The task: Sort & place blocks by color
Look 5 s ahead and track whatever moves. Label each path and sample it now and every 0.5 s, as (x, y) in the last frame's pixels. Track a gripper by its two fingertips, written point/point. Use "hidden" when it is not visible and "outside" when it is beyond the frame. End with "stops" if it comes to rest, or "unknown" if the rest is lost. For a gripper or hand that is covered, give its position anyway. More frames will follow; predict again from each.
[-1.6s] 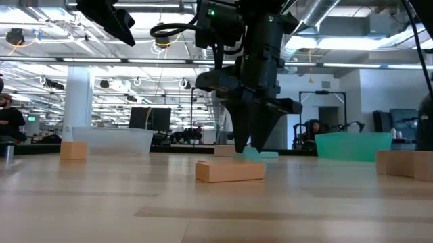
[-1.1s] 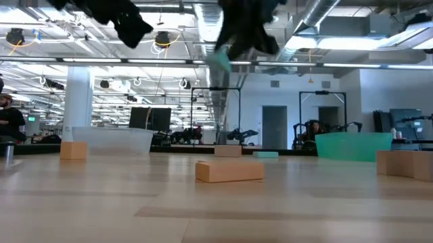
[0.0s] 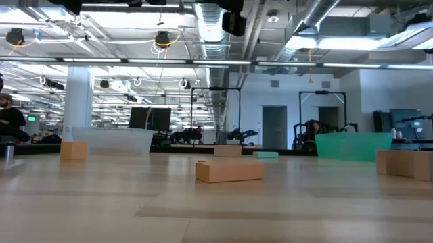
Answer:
robot's left gripper: outside outside outside outside outside outside outside outside outside (62, 56)/(27, 42) (145, 57)/(132, 48)
robot's right gripper: outside outside outside outside/(196, 3) outside/(204, 22) (211, 9)/(213, 35) (212, 9)/(214, 36) (222, 16)/(224, 43) (233, 13)/(235, 40) (269, 7)/(270, 36) (338, 26)/(336, 52)

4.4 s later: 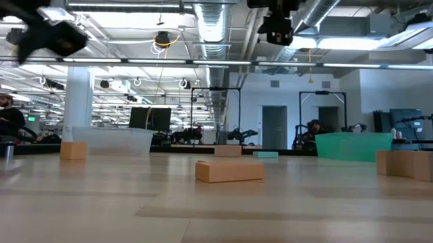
orange rectangular block: (223, 167) (223, 167) (223, 167) (223, 167) (223, 167) (223, 167) (223, 167) (223, 167) (224, 167) (221, 167) (206, 165)
robot's left gripper: (21, 62)/outside (130, 63)/(114, 55) (183, 27)/(178, 17) (197, 41)/(193, 29) (190, 66)/(185, 55) (189, 70)/(184, 59) (166, 84)/(155, 75) (192, 112)/(189, 101) (226, 135)/(235, 133) (210, 155)/(219, 160) (209, 129)/(216, 132)
robot's right gripper: (259, 4)/(260, 32) (328, 17)/(324, 45) (366, 60)/(371, 79) (383, 72)/(387, 89) (429, 66)/(430, 86) (429, 102)/outside (380, 85)/(399, 106) outside/(385, 34) outside outside outside

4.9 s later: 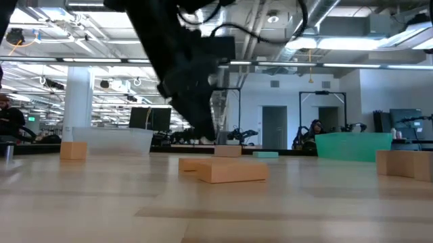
orange rectangular block: (206, 165) (206, 165) (206, 165) (209, 164) (248, 128) (296, 93) (321, 100) (315, 95) (285, 78) (281, 65) (290, 57)
robot's left gripper: (206, 133)/(212, 137) (209, 140)/(219, 139) (204, 156)/(219, 160) (206, 169)/(211, 171) (261, 126)/(267, 122) (294, 92)/(298, 85) (333, 103)/(336, 97) (342, 96)/(347, 92) (283, 85)/(285, 83) (286, 62)/(287, 61) (295, 53)/(297, 51)
robot's right gripper: outside outside outside outside outside outside (377, 34)/(397, 54) (350, 44)/(370, 60) (324, 27)/(340, 38) (293, 40)/(305, 52) (285, 51)/(296, 63)

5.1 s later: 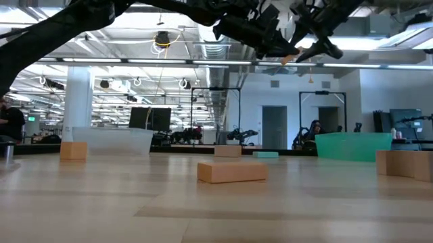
orange rectangular block: (292, 55) (302, 61) (335, 109) hidden hidden hidden hidden hidden hidden hidden hidden
brown notched block: (407, 165) (407, 165) (407, 165) (407, 165) (407, 165) (407, 165) (407, 165) (407, 165) (407, 165) (398, 149) (381, 123)
robot's left gripper: (295, 53)/(297, 51) (280, 69)/(285, 68) (228, 92)/(231, 88) (201, 58)/(202, 57) (186, 39)/(186, 39) (170, 28)/(170, 28) (161, 41)/(161, 41) (150, 82)/(149, 81) (155, 87)/(149, 81) (163, 84)/(158, 76) (169, 84)/(165, 77)
robot's right gripper: (284, 52)/(294, 63) (294, 60)/(296, 62) (328, 109)/(331, 109) (338, 128)/(345, 126) (330, 117)/(345, 115) (294, 69)/(308, 77) (295, 70)/(305, 81) (367, 99)/(386, 105) (413, 131)/(431, 130) (408, 183)/(424, 173) (399, 145)/(400, 145)

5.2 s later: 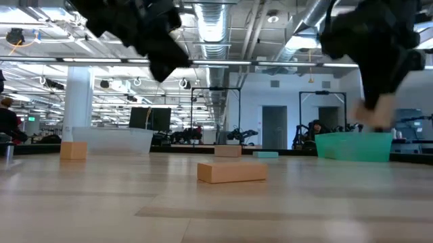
brown notched block: (375, 112) (327, 57) (288, 12) hidden hidden hidden (246, 13) (246, 12) (242, 23) (200, 78) (139, 109)
robot's left gripper: (190, 64)/(189, 58) (240, 16)/(238, 3) (257, 8)/outside outside outside (249, 14)/outside (251, 23)/(249, 5) (251, 18)/(250, 9) (250, 29)/(250, 25) (204, 91)/(206, 89) (132, 111)/(134, 111)
robot's right gripper: (375, 111)/(378, 112) (317, 46)/(319, 49) (283, 4)/(284, 7) outside outside (244, 8)/(245, 11) (246, 12)/(248, 16) (246, 7)/(248, 16) (251, 3)/(257, 26) outside/(277, 15) (265, 9)/(271, 34)

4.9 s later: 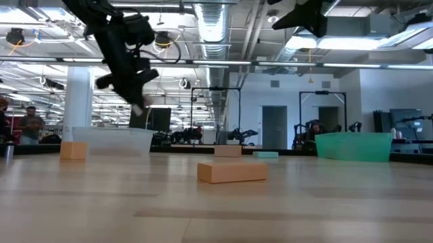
brown notched block: (141, 106) (133, 118) hidden hidden hidden hidden hidden hidden hidden hidden hidden
teal rectangular block: hidden hidden hidden hidden hidden hidden hidden hidden hidden (371, 98) (266, 38)
robot's left gripper: (138, 110)/(140, 110) (125, 112)/(132, 112) (124, 114)/(137, 113) (167, 83)/(176, 73) (199, 31)/(200, 15) (199, 35)/(200, 17) (199, 35)/(199, 15) (199, 35)/(200, 16) (198, 37)/(200, 18) (162, 41)/(162, 22) (154, 44)/(162, 15)
robot's right gripper: (268, 3)/(274, 28) (262, 18)/(269, 42) (262, 17)/(269, 41) (281, 12)/(291, 42) (383, 17)/(396, 47) outside outside outside outside outside (258, 18)/(258, 33)

